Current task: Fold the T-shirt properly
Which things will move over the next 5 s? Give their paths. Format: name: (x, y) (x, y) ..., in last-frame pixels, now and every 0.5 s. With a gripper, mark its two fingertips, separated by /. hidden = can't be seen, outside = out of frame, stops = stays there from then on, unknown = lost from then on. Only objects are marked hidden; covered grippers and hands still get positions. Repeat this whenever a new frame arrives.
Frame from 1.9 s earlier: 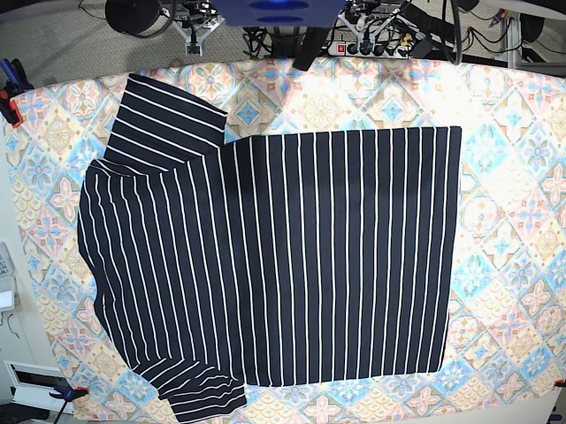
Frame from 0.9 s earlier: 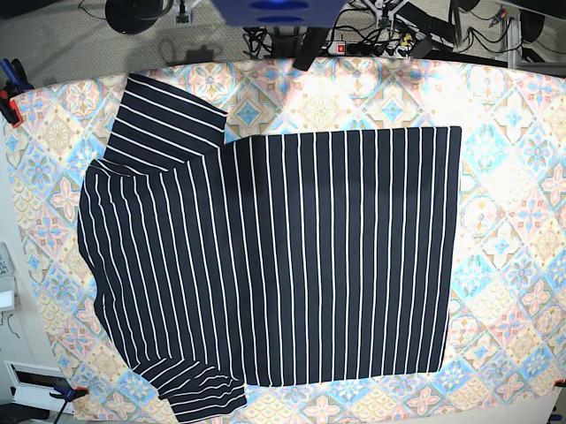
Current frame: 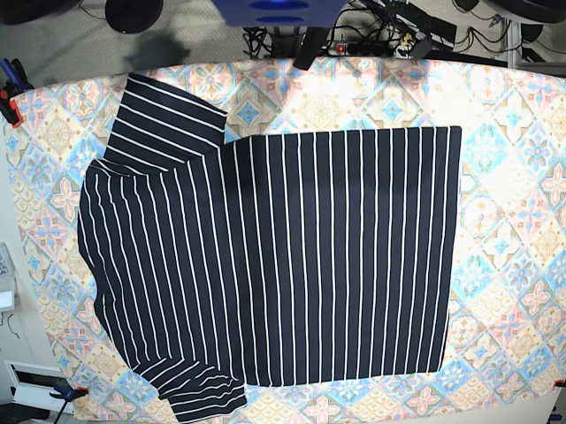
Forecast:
robot's left gripper: outside (394, 30)/(393, 29) (405, 92)/(404, 92) (428, 126)/(424, 131) (422, 121)/(417, 131) (426, 136)/(422, 147) (420, 142)/(420, 143) (417, 139)/(416, 139) (419, 138)/(418, 139) (419, 138)/(419, 139) (418, 133)/(418, 133)
robot's right gripper: outside (97, 14)/(97, 14) (99, 51)/(99, 51) (98, 56)/(98, 56) (98, 61)/(98, 61) (98, 62)/(98, 62) (104, 74)/(97, 74) (136, 92)/(113, 88) (148, 77)/(125, 71) (146, 87)/(126, 81) (140, 69)/(138, 69)

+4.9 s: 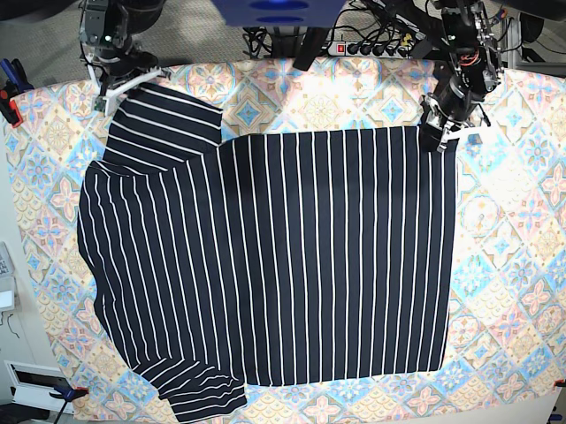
navy T-shirt with white stripes: (263, 253) (258, 224) (255, 203) (254, 213) (257, 229) (259, 246) stops
robot's left gripper: (419, 138)/(419, 138) (419, 106)/(419, 107) (428, 78)/(428, 79) (435, 145)/(435, 145) (436, 208)/(436, 208) (435, 216)/(435, 216) (432, 196)/(415, 214) (429, 160)/(413, 177) (437, 154)/(425, 174) (429, 169)/(427, 174) (427, 168)/(426, 171)
robot's right gripper: (140, 78)/(139, 78) (118, 43)/(117, 43) (104, 26)/(102, 26) (96, 104)/(95, 103) (86, 189)/(85, 188) (110, 215)/(108, 214) (104, 199)/(91, 194) (122, 158)/(107, 155) (127, 156)/(112, 152) (134, 145)/(111, 131) (132, 151)/(112, 133)

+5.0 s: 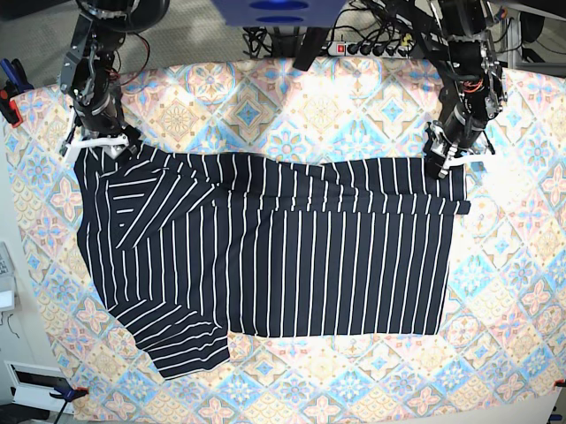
navy T-shirt with white stripes: (260, 249) (258, 244) (255, 225) (251, 184) (245, 178) (241, 176) (241, 176) (241, 176) (241, 176) (240, 175) (239, 172)
robot's left gripper: (427, 168)/(426, 171) (427, 168)/(426, 171) (426, 138)/(425, 139) (426, 90)/(425, 90) (436, 76)/(428, 86) (464, 115)/(454, 127) (461, 204)/(448, 217) (444, 226)/(431, 238) (439, 234)/(425, 246) (397, 228)/(393, 231) (404, 216)/(403, 217)
robot's right gripper: (132, 151)/(112, 133) (128, 169)/(115, 155) (102, 117)/(101, 116) (92, 87)/(91, 86) (73, 77)/(66, 69) (64, 113)/(52, 101) (75, 155)/(59, 145) (96, 180)/(77, 174) (95, 176)/(76, 169) (94, 192)/(75, 185) (97, 228)/(68, 224)

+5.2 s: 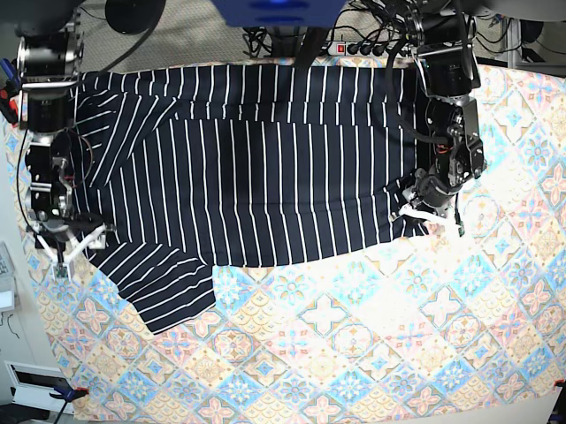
navy T-shirt with white stripes: (238, 170) (238, 169) (239, 167) (241, 165) (243, 164) (243, 164) (243, 163) (243, 162) (241, 154) (237, 136) (234, 126)
robot's left gripper: (406, 211)/(404, 212) (407, 207)/(406, 208) (408, 204)/(407, 205) (421, 206)/(420, 207) (421, 207)/(420, 207) (421, 206)/(419, 207) (421, 206)/(419, 207) (421, 207)/(419, 208) (418, 203)/(417, 204) (417, 169)/(415, 169) (414, 127)/(412, 128)
robot's right gripper: (100, 233)/(70, 232) (99, 230)/(70, 231) (108, 221)/(104, 222) (99, 224)/(92, 225) (106, 236)/(90, 237) (108, 233)/(78, 238) (130, 227)/(114, 230) (99, 229)/(97, 230) (81, 193)/(78, 194) (63, 164)/(61, 164) (63, 146)/(60, 147)

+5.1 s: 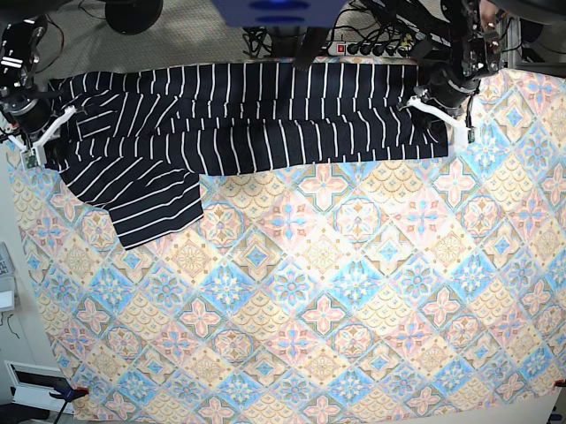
navy T-shirt with white stripes: (233, 125) (233, 125) (233, 125) (233, 125) (233, 125) (235, 123) (237, 121) (243, 119) (251, 117) (264, 114) (273, 114)
robot's left gripper: (415, 121)/(414, 121) (418, 120)/(410, 122) (417, 122)/(409, 124) (417, 123)/(409, 125) (417, 123)/(409, 125) (417, 123)/(409, 125) (418, 123)/(409, 125) (418, 125)/(410, 127) (419, 124)/(410, 126) (445, 115)/(426, 121) (454, 114)/(432, 121)
robot's right gripper: (63, 146)/(60, 147) (42, 144)/(27, 144) (85, 199)/(67, 205) (118, 200)/(93, 213) (125, 199)/(101, 210) (132, 204)/(128, 205) (84, 180)/(83, 180) (80, 118)/(79, 119) (70, 126)/(51, 130) (173, 121)/(157, 136) (206, 105)/(195, 118)

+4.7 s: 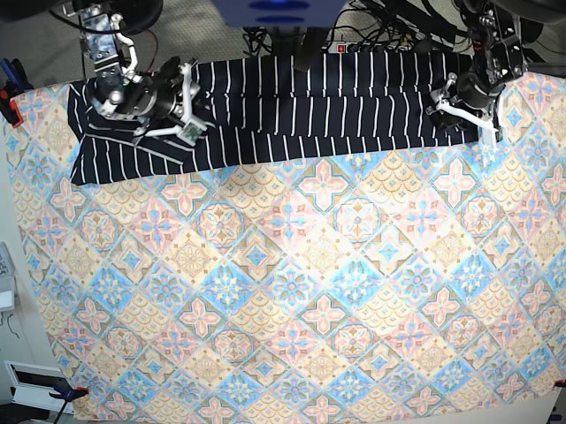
navy T-shirt with white stripes: (271, 112) (274, 116) (270, 118) (270, 118) (270, 118) (269, 119) (269, 121) (264, 128) (270, 137) (272, 143) (252, 142)
robot's left gripper: (454, 112)/(432, 118) (468, 121)/(446, 128) (480, 109)/(458, 114) (476, 101)/(453, 102) (470, 92)/(447, 94) (457, 107)/(433, 108) (440, 115)/(438, 115) (436, 138)/(434, 138) (478, 158)/(477, 158) (466, 187)/(465, 187) (368, 169)/(367, 169)
robot's right gripper: (191, 97)/(178, 113) (207, 117)/(198, 126) (197, 126)/(189, 133) (195, 126)/(187, 133) (195, 126)/(187, 133) (193, 128)/(185, 135) (189, 129)/(180, 137) (178, 131)/(169, 139) (171, 121)/(162, 130) (156, 118)/(148, 128) (138, 125)/(129, 135)

